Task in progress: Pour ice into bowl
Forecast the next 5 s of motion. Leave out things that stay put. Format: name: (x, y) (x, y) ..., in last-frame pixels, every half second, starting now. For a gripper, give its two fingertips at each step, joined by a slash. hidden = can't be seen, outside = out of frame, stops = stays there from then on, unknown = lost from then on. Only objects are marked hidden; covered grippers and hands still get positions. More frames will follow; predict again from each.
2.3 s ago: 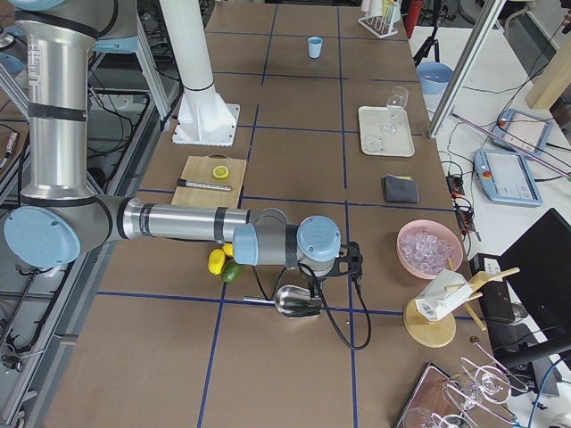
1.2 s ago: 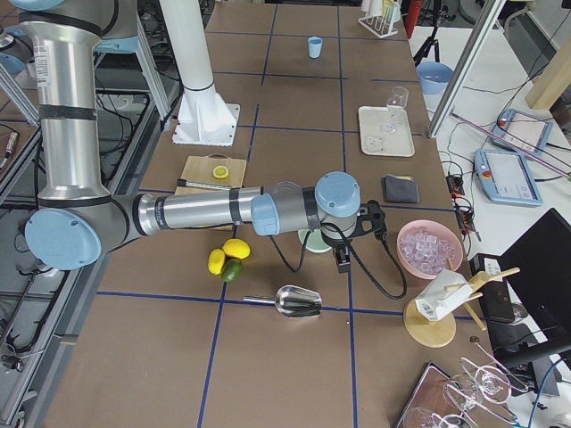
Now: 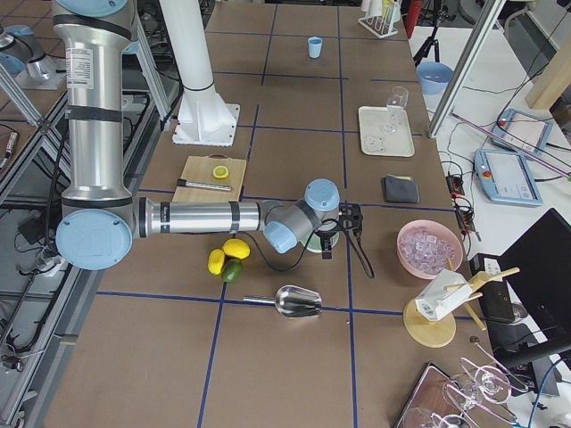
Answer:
pale green bowl: (318, 235) (318, 235) (318, 235) (318, 235) (327, 198) (337, 159) (344, 129) (337, 117) (329, 105) (325, 98) (324, 98)
robot's left gripper: outside/(326, 4) outside/(326, 8) outside/(326, 8) outside/(326, 9) (326, 5)/(323, 16) (312, 15)/(310, 24) (305, 28)/(304, 36) (305, 38)/(305, 47) (312, 40)/(312, 49) (315, 45)/(316, 54) (315, 46)/(316, 56)
robot's right gripper: (327, 226)/(328, 251) (320, 241)/(321, 266) (319, 241)/(320, 262) (318, 244)/(319, 248) (319, 226)/(319, 227) (334, 178)/(334, 179) (335, 131)/(335, 132) (329, 114)/(329, 115) (323, 110)/(323, 111) stops

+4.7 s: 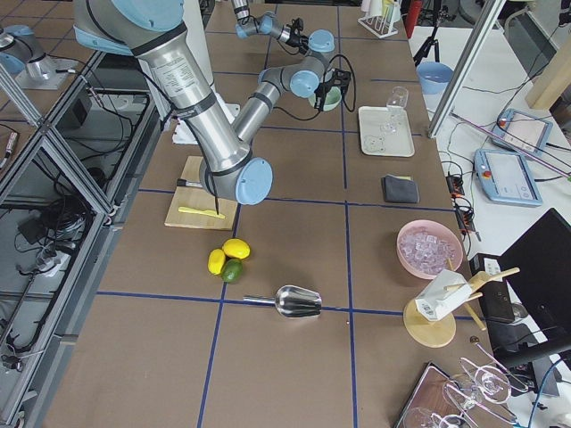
pale green bowl: (325, 98) (324, 98) (321, 97) (311, 97) stops
robot's left gripper: (315, 46)/(316, 55) (315, 47)/(316, 56) (321, 40)/(322, 47) (326, 34)/(325, 41) (327, 33)/(325, 41) (328, 31)/(326, 41) (329, 39)/(327, 51) (323, 48)/(320, 61) (319, 53)/(315, 67) stops
robot's right gripper: (321, 109)/(321, 110) (320, 109)/(320, 110) (314, 110)/(314, 110) (307, 107)/(307, 108) (307, 108)/(307, 109) (310, 95)/(308, 106) (314, 92)/(312, 108) (316, 108)/(314, 125) (315, 113)/(314, 130) stops

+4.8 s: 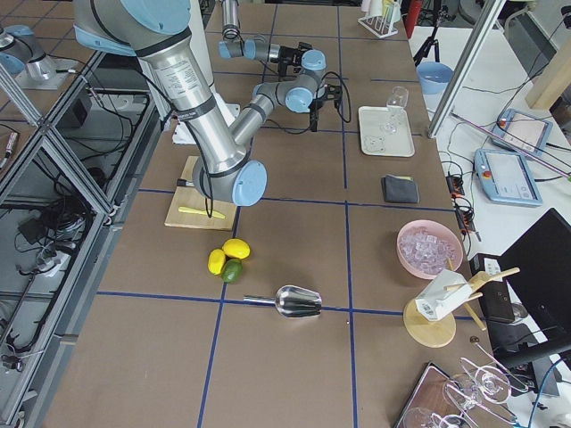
robot's left gripper: (321, 56)/(317, 68) (321, 56)/(319, 64) (320, 55)/(318, 62) (320, 52)/(318, 60) (320, 54)/(317, 63) (319, 55)/(315, 66) (321, 46)/(315, 57) (323, 34)/(317, 46) stops
robot's right gripper: (316, 114)/(314, 131) (316, 113)/(314, 130) (316, 112)/(314, 129) (316, 112)/(314, 129) (316, 110)/(314, 127) (316, 107)/(314, 125) (314, 101)/(313, 118) (313, 93)/(310, 109) (309, 93)/(307, 108) (307, 101)/(306, 113) (306, 109)/(306, 112)

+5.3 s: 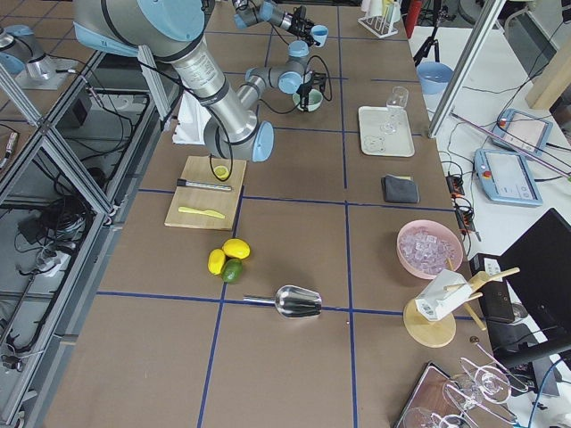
pale green bowl: (308, 99) (311, 97) (315, 99) (317, 117) (315, 128) (310, 143) (305, 157) (300, 177) (297, 209) (295, 226) (295, 229)
light blue cup: (319, 36) (319, 37) (318, 39) (317, 44) (316, 46) stops
robot's left gripper: (322, 34)/(320, 44) (321, 36)/(320, 45) (319, 40)/(321, 47) (318, 44)/(320, 50) (317, 46)/(318, 53) (315, 43)/(318, 52) (315, 30)/(317, 40) (319, 20)/(320, 31) (321, 17)/(322, 28) (321, 19)/(321, 29) (319, 23)/(319, 34)
robot's right gripper: (306, 110)/(306, 111) (309, 106)/(309, 107) (314, 112)/(314, 113) (317, 128)/(317, 129) (316, 144)/(316, 145) (315, 151)/(315, 152) (310, 164)/(310, 165) (301, 193)/(301, 194) (299, 237)/(299, 238) (298, 244)/(300, 254) (300, 245)/(305, 269)

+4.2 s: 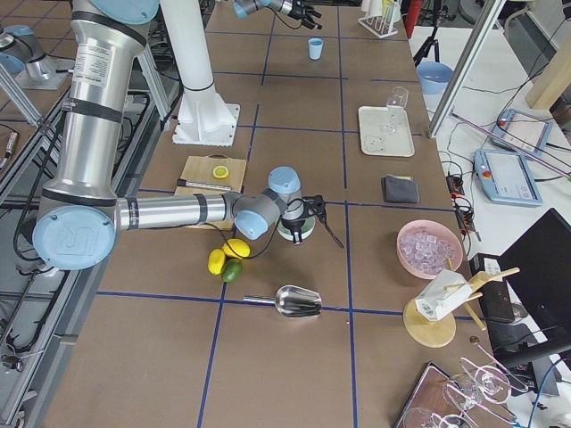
robot's left gripper: (321, 17)/(322, 28) (320, 21)/(320, 32) (320, 22)/(319, 32) (322, 13)/(318, 23) outside/(318, 8) outside outside outside outside stops
robot's right gripper: (298, 246)/(298, 248) (299, 241)/(302, 261) (301, 247)/(307, 272) (298, 248)/(307, 275) (297, 246)/(305, 274) (299, 249)/(306, 279) (298, 257)/(300, 289) (299, 258)/(302, 290) (301, 257)/(304, 289) (302, 258)/(305, 290) (304, 265)/(308, 298)

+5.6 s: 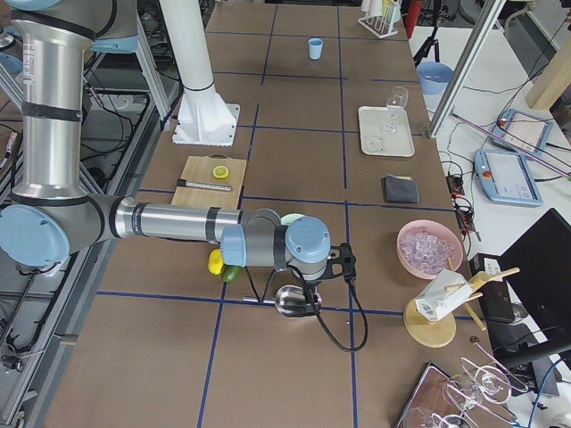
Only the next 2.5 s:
robot's right gripper: (307, 269)/(311, 301) (308, 269)/(309, 302) (310, 272)/(310, 305) (312, 279)/(312, 311) stops

